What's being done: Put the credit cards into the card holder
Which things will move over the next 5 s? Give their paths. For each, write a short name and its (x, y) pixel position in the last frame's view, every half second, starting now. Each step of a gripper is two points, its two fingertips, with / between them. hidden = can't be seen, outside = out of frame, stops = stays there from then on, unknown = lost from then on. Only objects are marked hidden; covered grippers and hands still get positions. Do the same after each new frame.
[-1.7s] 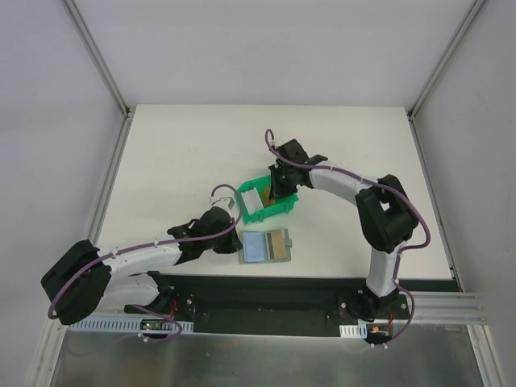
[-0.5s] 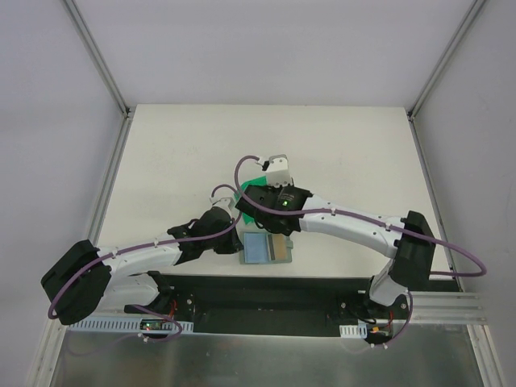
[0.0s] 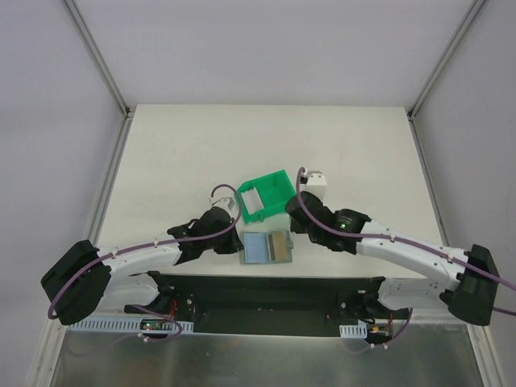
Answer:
gold credit card: hidden hidden hidden (271, 245) (271, 246) (269, 246) (268, 246) (265, 247) (262, 247) (263, 248) (258, 248)
robot's right gripper: (294, 217)/(294, 217) (275, 241)/(275, 241) (275, 247)/(275, 247) (273, 245)/(273, 245) (274, 248)/(274, 248) (273, 244)/(273, 244) (271, 247)/(271, 247) (271, 249)/(271, 249) (265, 249)/(265, 249) (265, 246)/(271, 248) (260, 249)/(265, 250)

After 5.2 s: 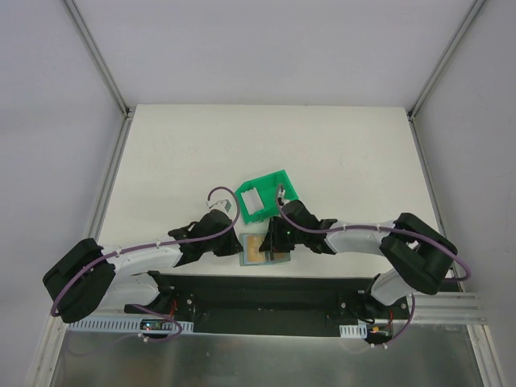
robot's right gripper: (260, 250)/(263, 250) (258, 250)/(264, 250) (254, 244)/(265, 242) (253, 248)/(264, 245) (252, 249)/(264, 246) (255, 246)/(266, 243) (252, 249)/(264, 245) (254, 250)/(265, 246) (259, 247)/(270, 243) (265, 243)/(276, 240) (260, 246)/(271, 242)

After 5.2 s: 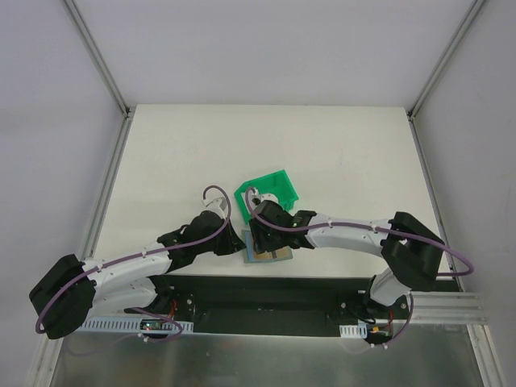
gold credit card: (260, 247) (260, 247) (260, 247) (260, 247) (260, 247) (260, 247) (260, 247) (261, 247) (263, 246) (267, 244) (272, 243)
robot's right gripper: (255, 248)/(267, 244) (251, 248)/(263, 244) (251, 247)/(262, 243) (255, 247)/(265, 243) (253, 247)/(263, 243) (249, 248)/(260, 244) (251, 248)/(262, 244) (252, 250)/(264, 246) (257, 248)/(264, 245) (263, 243)/(267, 242) (270, 240)/(274, 239)

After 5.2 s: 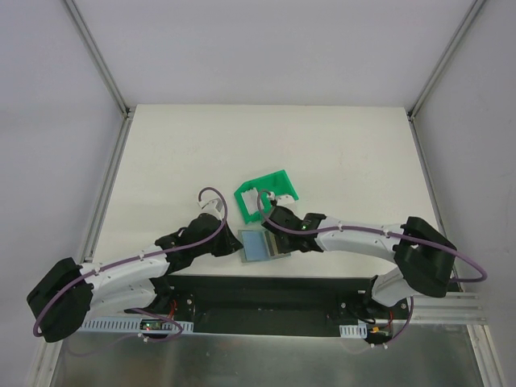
gold credit card: hidden hidden hidden hidden hidden hidden hidden (259, 190) (273, 190) (276, 223) (270, 236)
green plastic bin: (267, 196) (267, 196) (266, 197) (265, 198) (265, 198) (263, 198) (259, 198) (256, 196) stops
robot's right gripper: (281, 245)/(286, 244) (280, 231)/(290, 230) (275, 220)/(289, 218) (254, 199)/(270, 197) (249, 203)/(264, 202) (249, 201)/(259, 201) (253, 200)/(256, 200) (262, 192)/(262, 192) (278, 179)/(278, 179) (283, 225)/(283, 225) (271, 241)/(271, 241)

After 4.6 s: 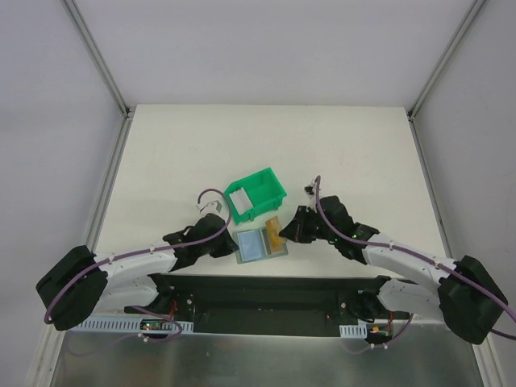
gold credit card: (275, 232) (269, 237) (264, 241) (260, 242) (255, 242) stops
robot's right gripper: (280, 233)/(280, 233) (270, 241)/(270, 241) (270, 244)/(270, 244) (269, 246)/(269, 246) (261, 246)/(261, 246) (261, 245)/(266, 245) (255, 243)/(261, 243) (255, 244)/(257, 244) (254, 244)/(257, 243) (269, 237)/(280, 236) (276, 238)/(287, 241)

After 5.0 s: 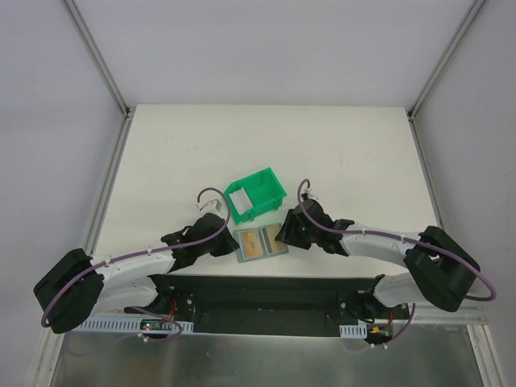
robot's right gripper: (276, 238)/(287, 241) (279, 233)/(289, 237) (276, 236)/(285, 240) (277, 229)/(285, 234) (274, 219)/(280, 225) (281, 220)/(284, 223) (276, 226)/(280, 227) (271, 231)/(276, 232) (280, 227)/(288, 228) (245, 239)/(254, 237) (245, 245)/(255, 241)

